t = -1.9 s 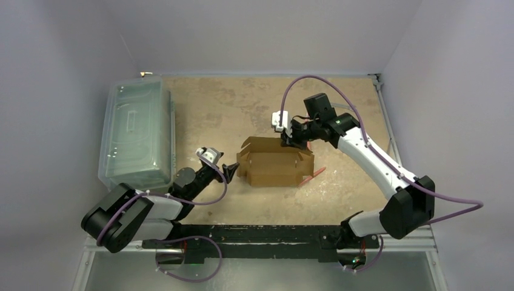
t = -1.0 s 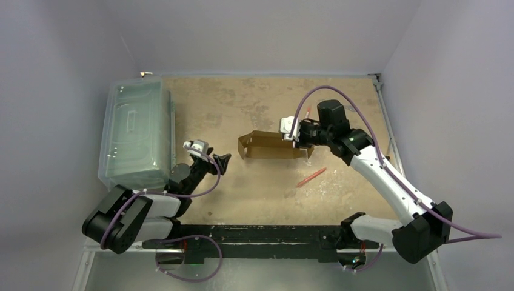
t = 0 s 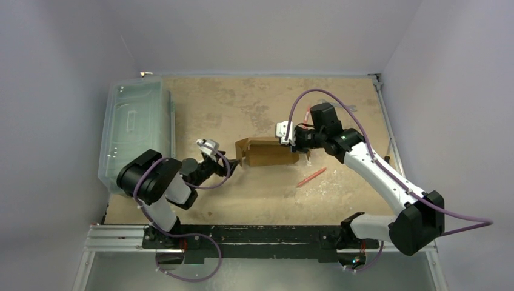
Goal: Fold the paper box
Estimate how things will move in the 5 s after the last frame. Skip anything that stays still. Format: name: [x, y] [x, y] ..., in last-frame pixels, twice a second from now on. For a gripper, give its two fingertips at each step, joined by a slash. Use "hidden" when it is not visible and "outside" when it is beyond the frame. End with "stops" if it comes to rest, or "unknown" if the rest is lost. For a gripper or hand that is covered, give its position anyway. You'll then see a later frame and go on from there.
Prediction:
brown cardboard box: [270, 152] [270, 152] [270, 152] [270, 152] [270, 152] [270, 151] [271, 150] [271, 149] [271, 148] [271, 147] [269, 140]
robot's left gripper: [227, 151]/[239, 159] [232, 148]/[243, 157] [235, 152]/[245, 160] [238, 148]/[247, 157] [242, 147]/[248, 153] [242, 153]/[247, 156] [242, 158]/[247, 160] [243, 154]/[247, 157] [243, 149]/[248, 151] [242, 148]/[247, 150] [241, 143]/[247, 146]
robot's right gripper: [281, 144]/[281, 144] [281, 145]/[281, 145] [281, 145]/[281, 145] [280, 146]/[280, 146] [279, 146]/[279, 145] [278, 147]/[278, 147] [276, 150]/[276, 150] [275, 152]/[275, 152] [272, 151]/[272, 150] [270, 149]/[270, 148] [270, 140]/[270, 140]

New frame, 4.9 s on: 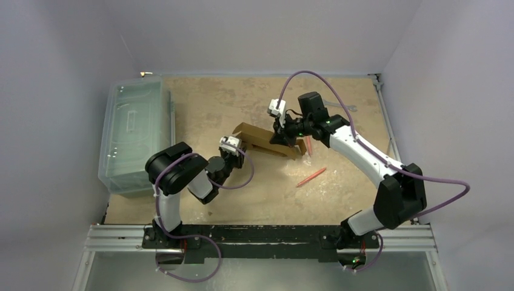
brown cardboard box: [269, 141] [269, 135] [269, 134] [268, 134] [268, 133] [266, 133] [261, 126] [255, 133] [257, 139] [264, 139] [264, 140]
robot's left gripper: [241, 144]/[247, 146] [242, 137]/[248, 139] [242, 137]/[248, 140] [242, 134]/[249, 138] [243, 134]/[248, 136] [244, 134]/[245, 134] [239, 129]/[240, 129] [236, 146]/[237, 146] [235, 162]/[236, 162] [241, 162]/[242, 162] [240, 161]/[241, 161]
robot's right gripper: [270, 141]/[270, 141] [271, 135]/[271, 135] [271, 134]/[271, 134] [270, 133]/[270, 133] [269, 133]/[269, 133] [268, 134]/[268, 134] [268, 136]/[272, 125] [284, 124]/[292, 104] [289, 148]/[294, 125] [299, 144]/[310, 128] [308, 131]/[309, 131]

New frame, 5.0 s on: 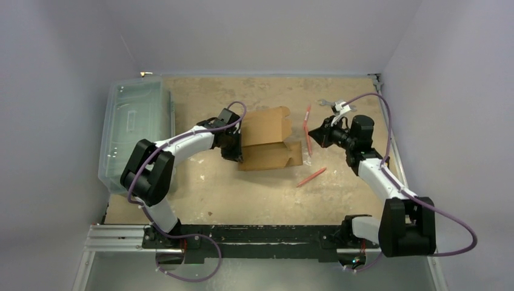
robot's right gripper: [309, 132]/[309, 131] [305, 143]/[305, 143] [296, 145]/[296, 145] [297, 147]/[298, 146] [297, 152]/[307, 145] [293, 154]/[300, 149] [285, 158]/[292, 150] [285, 154]/[291, 149] [287, 150]/[293, 146] [288, 148]/[295, 143] [290, 145]/[296, 141]

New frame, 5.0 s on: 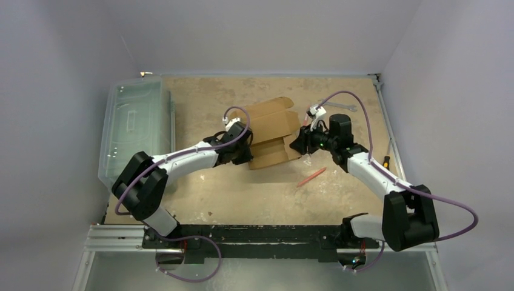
robot's left gripper: [250, 159]/[251, 159] [254, 157]/[255, 157] [258, 154]/[259, 153] [262, 152]/[263, 152] [258, 160]/[259, 159] stops
robot's right gripper: [290, 144]/[296, 140] [295, 140]/[297, 138] [299, 132]/[299, 131] [298, 125]/[300, 124] [294, 133]/[294, 132] [291, 137]/[293, 136] [290, 137]/[292, 135] [284, 143]/[293, 136] [285, 143]/[299, 131] [290, 144]/[304, 130] [294, 141]/[308, 123]

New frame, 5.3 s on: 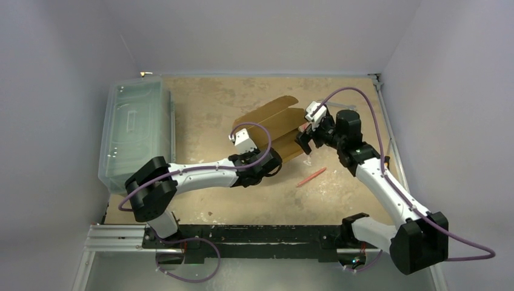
brown cardboard box: [272, 133] [272, 133] [272, 133] [272, 133] [275, 136] [272, 139] [268, 143] [265, 143] [260, 142] stops
robot's left gripper: [260, 160]/[261, 159] [259, 160]/[260, 160] [260, 161]/[261, 160] [260, 160]/[261, 160] [249, 158]/[250, 158] [246, 163]/[247, 163] [238, 159]/[243, 159] [240, 158]/[241, 158] [236, 159]/[237, 159] stops
robot's right gripper: [295, 139]/[311, 120] [295, 140]/[303, 131] [299, 134]/[300, 133] [294, 142]/[310, 125] [301, 154]/[311, 131] [302, 156]/[310, 133] stops

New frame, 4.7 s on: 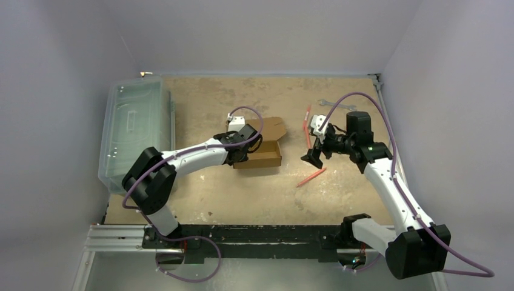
robot's left gripper: [232, 155]/[238, 155] [234, 156]/[235, 156] [227, 162]/[228, 162] [232, 163]/[233, 163] [235, 163]/[236, 163] [238, 165]/[248, 162] [236, 164]/[247, 161] [242, 165]/[243, 164] [237, 153]/[238, 153] [239, 150]/[240, 150] [238, 156]/[243, 156]
robot's right gripper: [301, 157]/[309, 134] [297, 161]/[303, 139] [282, 153]/[295, 142] [274, 150]/[285, 144] [278, 147]/[279, 146] [282, 141]/[282, 141] [281, 141]/[282, 141] [282, 141]/[282, 141] [269, 143]/[283, 131] [280, 152]/[287, 134] [281, 155]/[288, 137]

